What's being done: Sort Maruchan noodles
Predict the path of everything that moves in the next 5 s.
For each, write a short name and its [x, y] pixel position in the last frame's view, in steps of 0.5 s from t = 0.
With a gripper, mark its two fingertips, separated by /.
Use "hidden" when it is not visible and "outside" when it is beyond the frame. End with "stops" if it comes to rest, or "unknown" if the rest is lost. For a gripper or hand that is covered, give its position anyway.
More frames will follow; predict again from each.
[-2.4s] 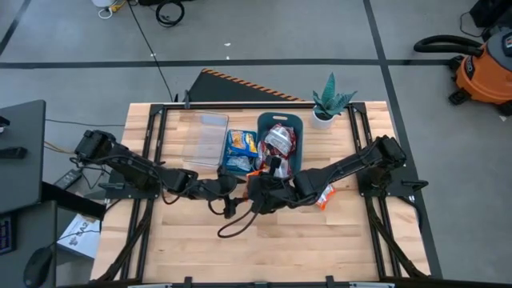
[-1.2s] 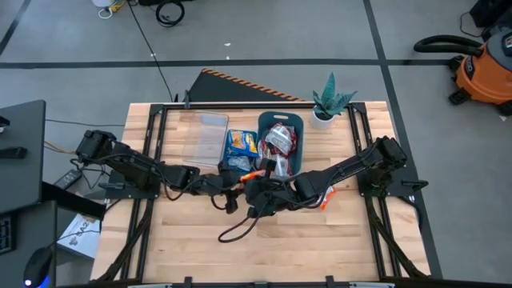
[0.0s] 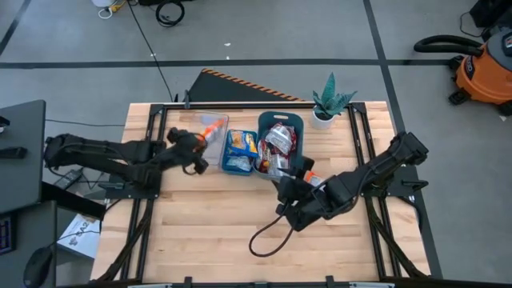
orange Maruchan noodle packet: [319, 190] [319, 190] [319, 190] [319, 190] hidden hidden [312, 204] [308, 205] [305, 203] [303, 201] [301, 200]
robot's left gripper: [204, 141]/[208, 146] [195, 134]/[200, 139] [190, 137]/[197, 146] [197, 143]/[204, 153] [200, 155]/[206, 165] [200, 157]/[206, 167] [203, 154]/[208, 165] [238, 182]/[239, 195] [238, 194]/[238, 207] stops
robot's right gripper: [273, 181]/[278, 169] [279, 182]/[284, 171] [280, 182]/[285, 171] [294, 188]/[298, 178] [298, 201]/[301, 191] [300, 195]/[301, 188] [298, 199]/[298, 198] [278, 201]/[278, 201] [302, 209]/[302, 206] [328, 214]/[330, 205] [323, 210]/[326, 202]

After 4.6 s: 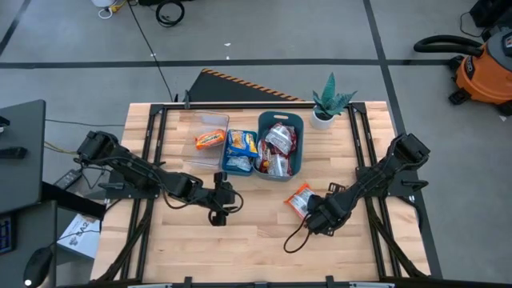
orange Maruchan noodle packet: [302, 201] [300, 199] [292, 199] [280, 205] [271, 216] [262, 221] [255, 220] [252, 216] [249, 213] [227, 156] [215, 132]
robot's left gripper: [238, 195]/[238, 208] [238, 195]/[238, 207] [241, 195]/[241, 208] [253, 199]/[253, 212] [254, 204]/[254, 221] [260, 202]/[257, 220] [255, 215]/[248, 229] [254, 216]/[251, 223] [246, 216]/[244, 221] [221, 154]/[223, 160] [200, 126]/[203, 131]
robot's right gripper: [328, 215]/[331, 206] [323, 207]/[324, 201] [315, 194]/[315, 194] [287, 198]/[287, 198] [270, 201]/[270, 201] [262, 214]/[262, 214] [255, 207]/[255, 207] [254, 209]/[254, 208] [266, 202]/[266, 193] [275, 206]/[275, 196] [276, 205]/[277, 196]

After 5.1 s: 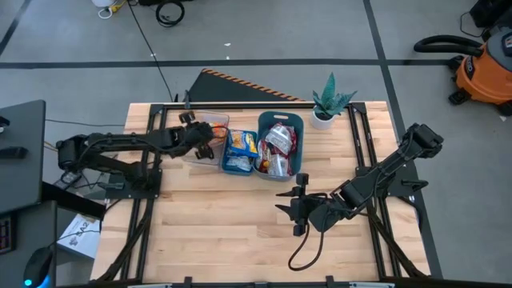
robot's left gripper: [203, 126]/[205, 131] [201, 116]/[206, 126] [206, 141]/[211, 155] [208, 158]/[211, 172] [204, 156]/[206, 170] [195, 148]/[197, 164] [199, 163]/[198, 174] [201, 161]/[201, 171] stops
robot's right gripper: [276, 206]/[277, 196] [276, 206]/[276, 196] [282, 204]/[282, 194] [296, 187]/[298, 178] [306, 167]/[308, 159] [318, 157]/[319, 152] [323, 150]/[324, 145] stops

